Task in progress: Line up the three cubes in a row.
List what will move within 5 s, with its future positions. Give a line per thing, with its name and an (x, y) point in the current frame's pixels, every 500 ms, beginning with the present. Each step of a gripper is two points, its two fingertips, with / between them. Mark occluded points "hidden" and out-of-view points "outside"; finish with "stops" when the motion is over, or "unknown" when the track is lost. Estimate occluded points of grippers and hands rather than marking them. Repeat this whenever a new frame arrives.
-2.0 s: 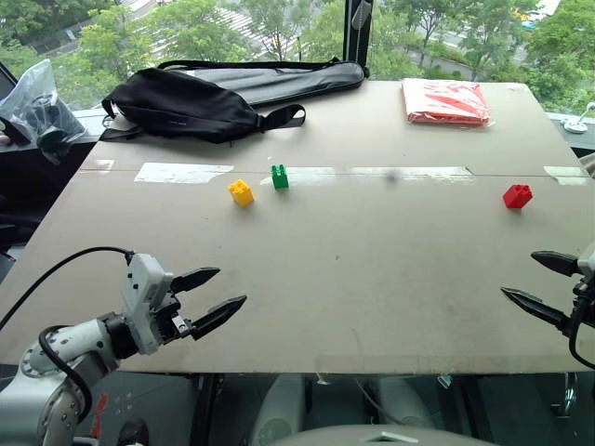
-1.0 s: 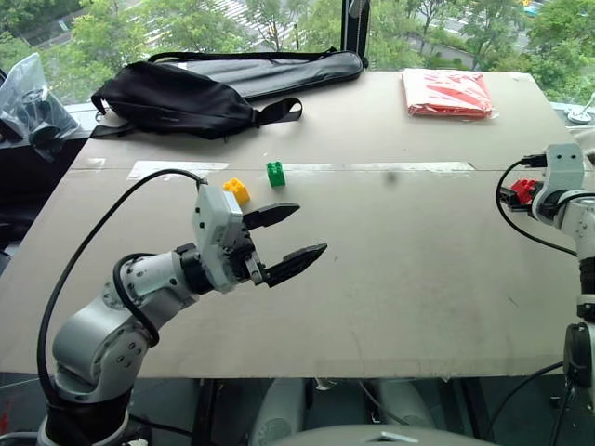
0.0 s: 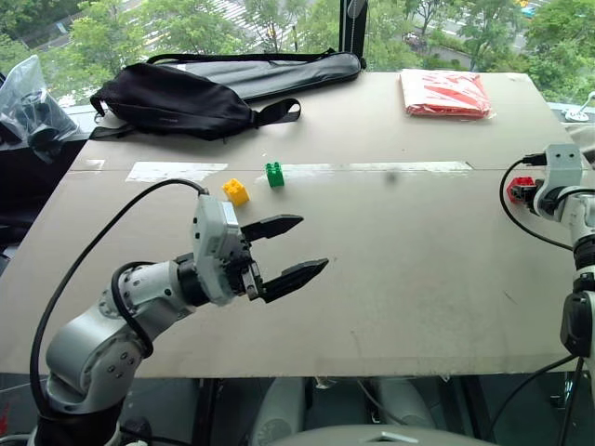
red cube: (521, 190) (469, 181) (391, 237) (391, 242) (385, 246) stops
left gripper: (304, 218)/(329, 260) (302, 228)/(325, 272) (265, 247)/(283, 294) (263, 247)/(281, 294) (262, 242)/(282, 288) (242, 191)/(272, 213) (255, 164)/(281, 182) (269, 163)/(292, 185) (270, 156)/(293, 177) (273, 161)/(294, 174) (273, 160)/(294, 173)
right gripper: (529, 183)/(511, 190) (476, 175)/(460, 186) (392, 224)/(390, 248) (390, 228)/(389, 254) (380, 225)/(380, 264) (418, 214)/(403, 261) (446, 208)/(416, 256) (454, 210)/(419, 257) (455, 210)/(418, 256) (455, 208)/(419, 254) (456, 206)/(420, 252)

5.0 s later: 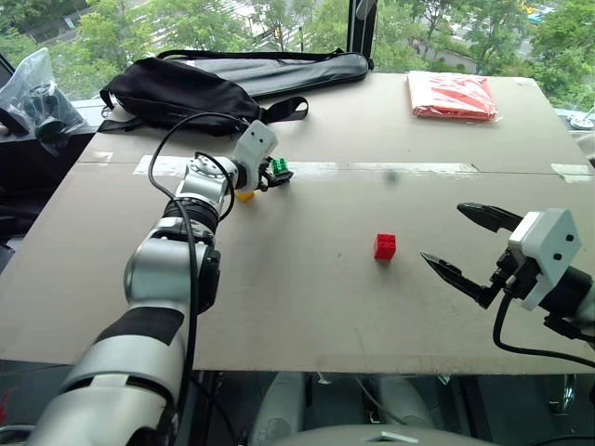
green cube: (280, 171) (281, 171) (287, 173) (290, 176) (309, 199) (318, 237) (317, 243) (319, 242) stops
left gripper: (273, 160)/(294, 173) (272, 161)/(292, 174) (274, 163)/(292, 174) (283, 166)/(296, 175) (304, 186)/(312, 201) (317, 223)/(322, 241) (314, 228)/(317, 247) (293, 213)/(300, 239) (271, 199)/(283, 231) (240, 180)/(256, 202) (236, 176)/(251, 190)
right gripper: (456, 206)/(420, 252) (454, 205)/(417, 252) (455, 205)/(418, 252) (452, 209)/(416, 256) (448, 225)/(420, 276) (454, 241)/(435, 296) (454, 240)/(436, 294) (453, 239)/(434, 294) (452, 239)/(432, 293) stops

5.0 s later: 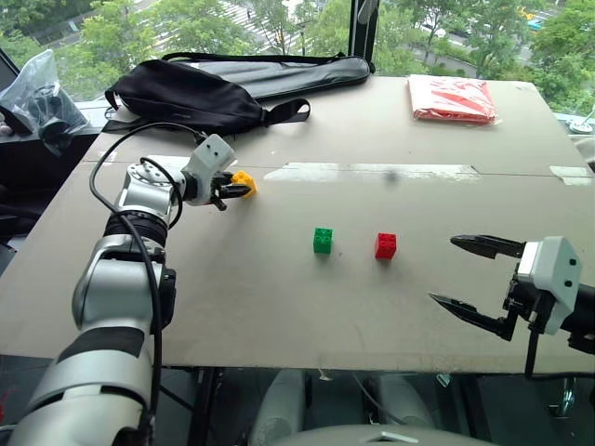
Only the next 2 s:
yellow cube: (244, 184) (274, 222) (261, 241) stops
left gripper: (236, 176)/(251, 190) (271, 211)/(279, 230) (261, 229)/(264, 249) (262, 225)/(263, 250) (268, 220)/(265, 257)

